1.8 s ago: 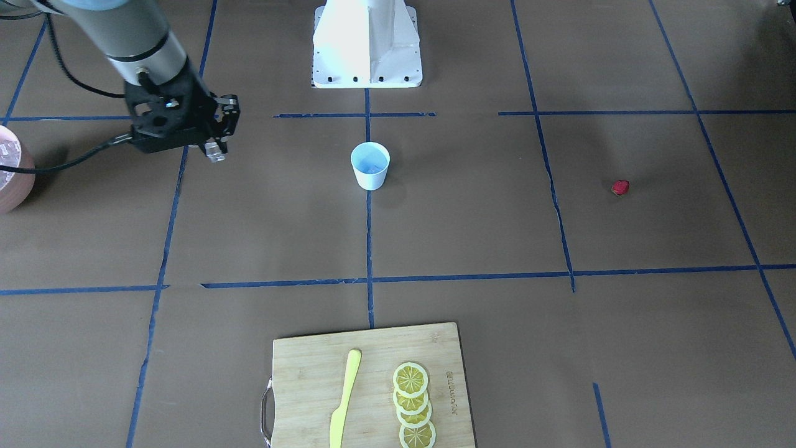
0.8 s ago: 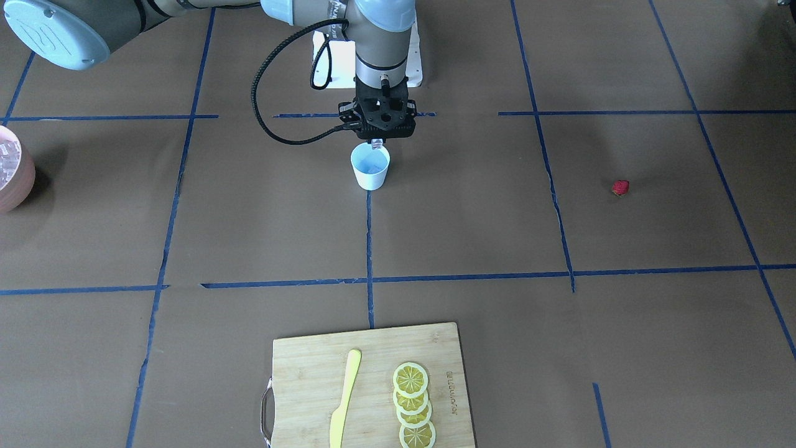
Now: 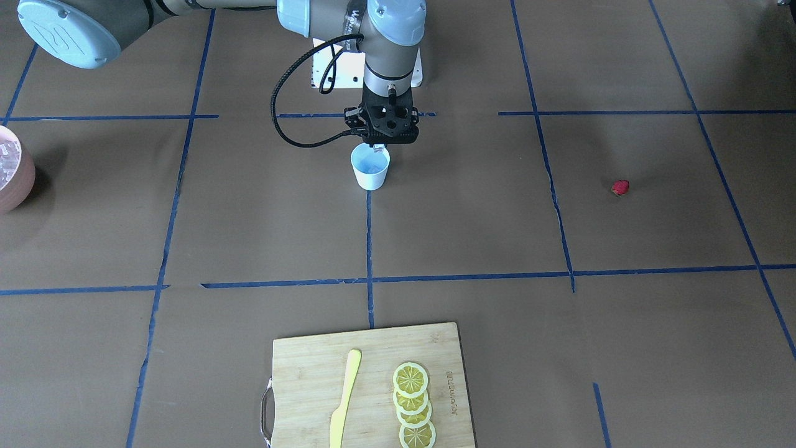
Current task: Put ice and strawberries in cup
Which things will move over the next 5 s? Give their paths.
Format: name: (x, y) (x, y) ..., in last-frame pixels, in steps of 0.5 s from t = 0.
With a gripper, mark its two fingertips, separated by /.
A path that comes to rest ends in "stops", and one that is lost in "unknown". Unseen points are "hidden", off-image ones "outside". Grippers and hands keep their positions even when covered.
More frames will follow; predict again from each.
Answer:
robot's left gripper: outside outside outside outside outside outside/(787, 140) (769, 157)/(722, 158) (704, 169)/(659, 172) (660, 187)/(618, 190) (662, 195)/(622, 198) (650, 191)/(612, 196)
robot's right gripper: (384, 146)/(374, 147) (383, 148)/(372, 148) (393, 148)/(362, 148) (397, 148)/(353, 148) (380, 152)/(332, 151) (327, 154)/(274, 155) (237, 157)/(177, 163) (111, 167)/(44, 177) (2, 158)/outside outside outside

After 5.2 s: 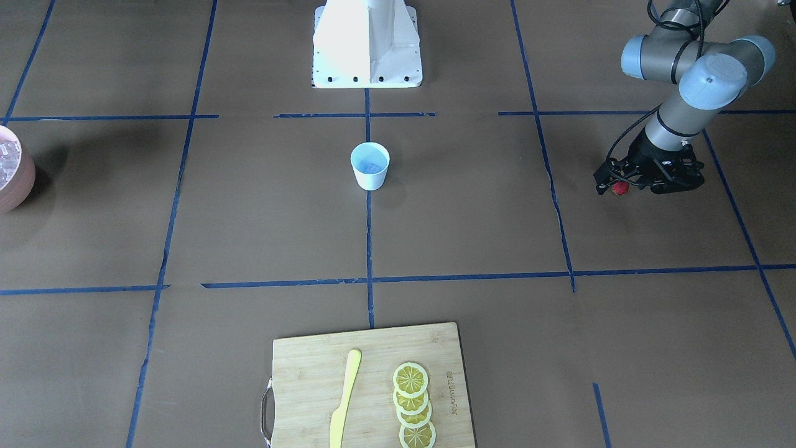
red strawberry: (619, 187) (619, 187) (619, 187) (619, 187) (620, 186) (620, 186) (574, 174) (505, 156) (443, 142) (415, 145) (386, 148)
robot's left gripper: (644, 189)/(606, 193) (650, 179)/(614, 184) (646, 181)/(610, 185) (643, 184)/(608, 189) (641, 185)/(610, 189) (632, 187)/(620, 188) (623, 175)/(611, 177) (546, 155)/(532, 158) (444, 140)/(430, 143) (393, 147)/(379, 150) (386, 146)/(372, 148)

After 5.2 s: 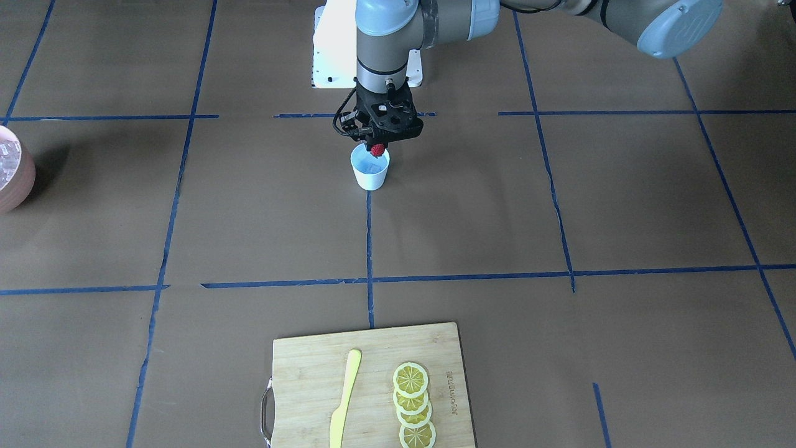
red strawberry: (376, 149) (373, 157) (369, 164) (367, 171) stops
robot's left gripper: (385, 146)/(371, 148) (387, 143)/(368, 147) (400, 137)/(357, 145) (452, 151)/(407, 159) (574, 174)/(523, 177) (721, 193)/(662, 191) outside outside outside outside outside

